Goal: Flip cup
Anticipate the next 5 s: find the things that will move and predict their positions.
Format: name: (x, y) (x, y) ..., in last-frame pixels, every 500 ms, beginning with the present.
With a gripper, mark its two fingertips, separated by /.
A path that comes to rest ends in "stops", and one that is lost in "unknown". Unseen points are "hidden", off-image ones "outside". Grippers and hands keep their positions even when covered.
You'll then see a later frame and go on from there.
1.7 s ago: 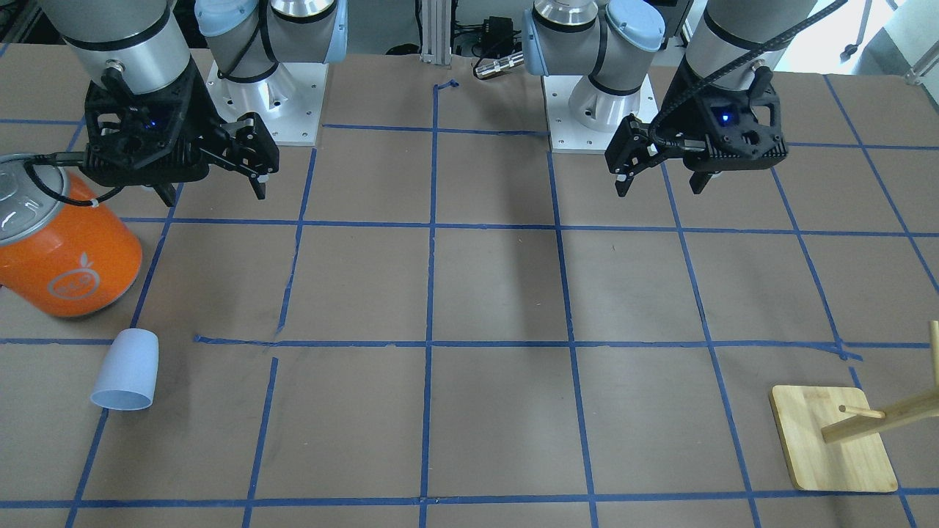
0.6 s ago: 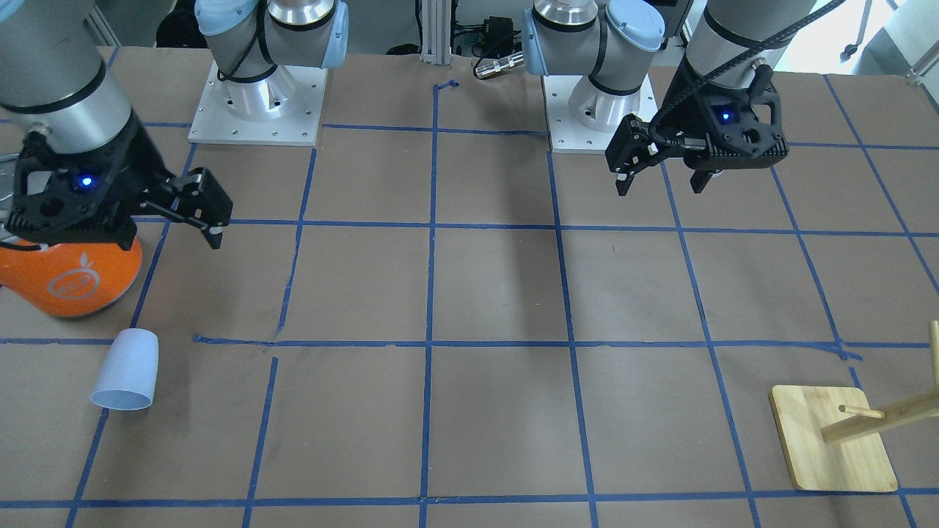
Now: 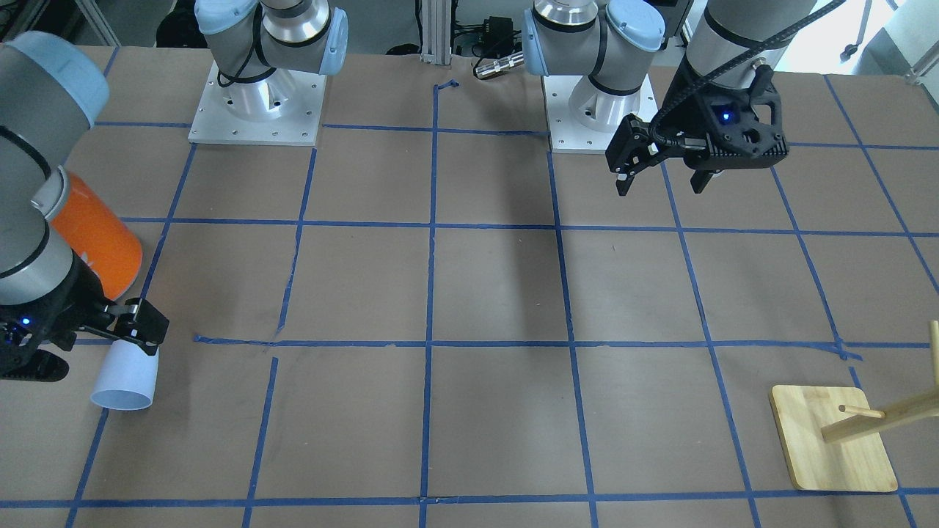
light blue cup: (126, 371) (126, 371) (126, 371) (126, 371) (126, 371) (127, 371) (147, 368) (174, 363) (248, 354) (332, 343) (417, 332)
robot's left gripper: (691, 189)/(623, 192) (691, 188)/(623, 191) (691, 189)/(623, 191) (691, 189)/(623, 191) (691, 188)/(623, 191) (692, 188)/(624, 191) (693, 188)/(625, 190) (695, 186)/(627, 189) (698, 182)/(629, 186) (717, 184)/(648, 188) (728, 185)/(661, 191)
robot's right gripper: (151, 347)/(75, 343) (129, 374)/(61, 373) (150, 374)/(86, 374) (153, 384)/(91, 385) (154, 383)/(94, 384) (158, 386)/(108, 387) (150, 382)/(130, 383) (174, 378)/(154, 380) (283, 354)/(265, 360) (383, 343)/(369, 355) (441, 332)/(432, 345)

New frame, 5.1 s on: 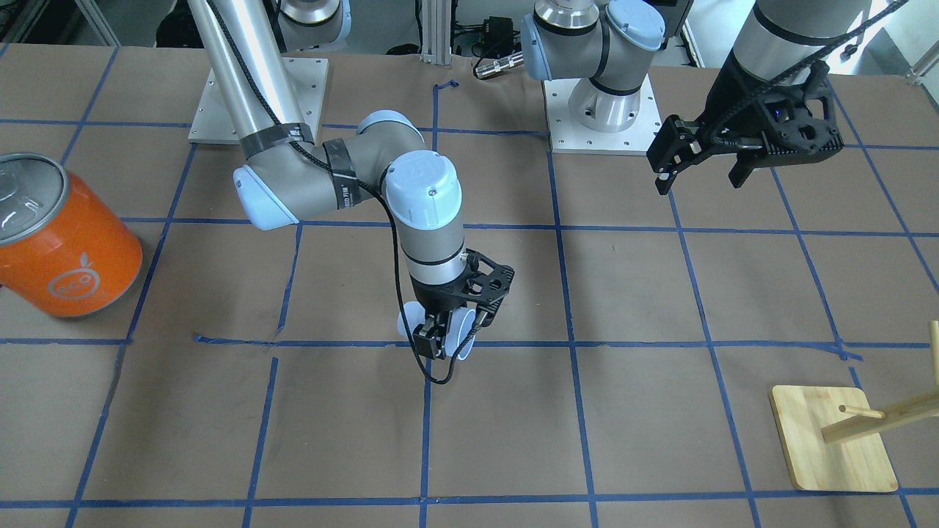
light blue cup: (436, 330) (444, 333) (450, 336) (455, 341) (460, 341) (466, 341) stops
robot's left gripper: (730, 184)/(662, 191) (734, 179)/(666, 188) (729, 176)/(662, 184) (726, 175)/(659, 183) (724, 169)/(659, 177) (724, 171)/(659, 179) (726, 175)/(660, 184) (717, 196)/(652, 203) (640, 261)/(583, 258) (567, 314)/(515, 306) (534, 341)/(485, 332)
robot's right gripper: (453, 329)/(445, 343) (467, 329)/(466, 344) (468, 330)/(467, 344) (472, 337)/(471, 351) (477, 337)/(476, 352) (481, 320)/(479, 360) (463, 307)/(455, 355) (359, 263)/(325, 317) (284, 194)/(220, 236) (262, 136)/(179, 159) (253, 134)/(168, 143)

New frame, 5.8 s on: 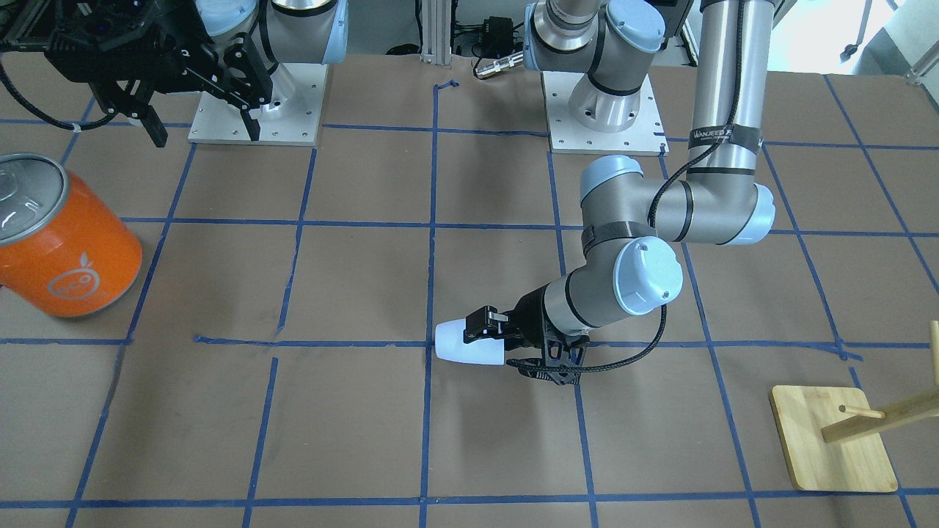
light blue cup: (469, 340) (487, 351) (504, 363) (545, 380) (597, 397) (634, 405) (663, 411) stops
robot's left gripper: (504, 344)/(464, 337) (478, 344)/(462, 342) (485, 362)/(481, 363) (526, 379)/(523, 380) (595, 411)/(591, 411) (637, 415)/(633, 415) (647, 418)/(643, 418) (663, 413)/(630, 412) (691, 357)/(626, 358) (709, 236)/(638, 238) (697, 183)/(627, 184)
robot's right gripper: (253, 137)/(169, 143) (256, 145)/(174, 151) (255, 152)/(173, 158) (255, 153)/(173, 159) (255, 154)/(173, 160) (255, 154)/(173, 160) (255, 154)/(173, 159) (256, 155)/(173, 161) (256, 161)/(174, 166) (244, 163)/(160, 166) (242, 162)/(159, 163)

